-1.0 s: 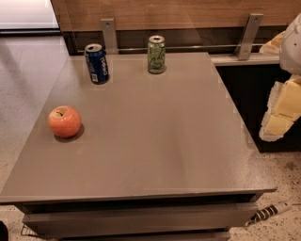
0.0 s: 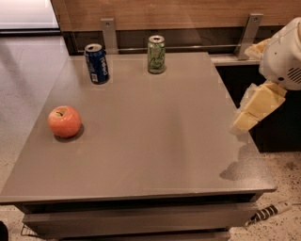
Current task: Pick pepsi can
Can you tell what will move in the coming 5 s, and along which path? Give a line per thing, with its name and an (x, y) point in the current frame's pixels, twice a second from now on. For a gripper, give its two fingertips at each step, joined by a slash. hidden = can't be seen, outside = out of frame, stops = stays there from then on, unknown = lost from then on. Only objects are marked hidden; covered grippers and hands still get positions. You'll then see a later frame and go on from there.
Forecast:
robot gripper: (233, 130)/(246, 52) (202, 126)/(229, 57) (182, 109)/(222, 50) (169, 87)/(219, 37) (162, 61)/(217, 20) (154, 63)/(207, 22) (140, 68)/(187, 30) (125, 74)/(166, 40) (114, 76)/(150, 45) (104, 76)/(139, 46) (95, 76)/(130, 48)

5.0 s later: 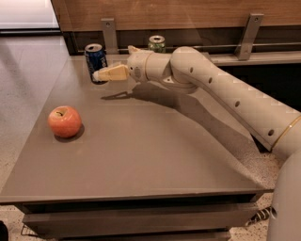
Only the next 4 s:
blue Pepsi can: (97, 64) (97, 64) (97, 64) (96, 64) (95, 65) (93, 66) (90, 66) (92, 59) (93, 51)
robot gripper: (95, 76)/(130, 48) (89, 75)/(123, 47) (82, 72)/(116, 46) (82, 68)/(105, 48) (82, 63)/(94, 51) (79, 64)/(92, 51) (77, 64)/(89, 52) (78, 57)/(91, 45) (78, 49)/(92, 36)

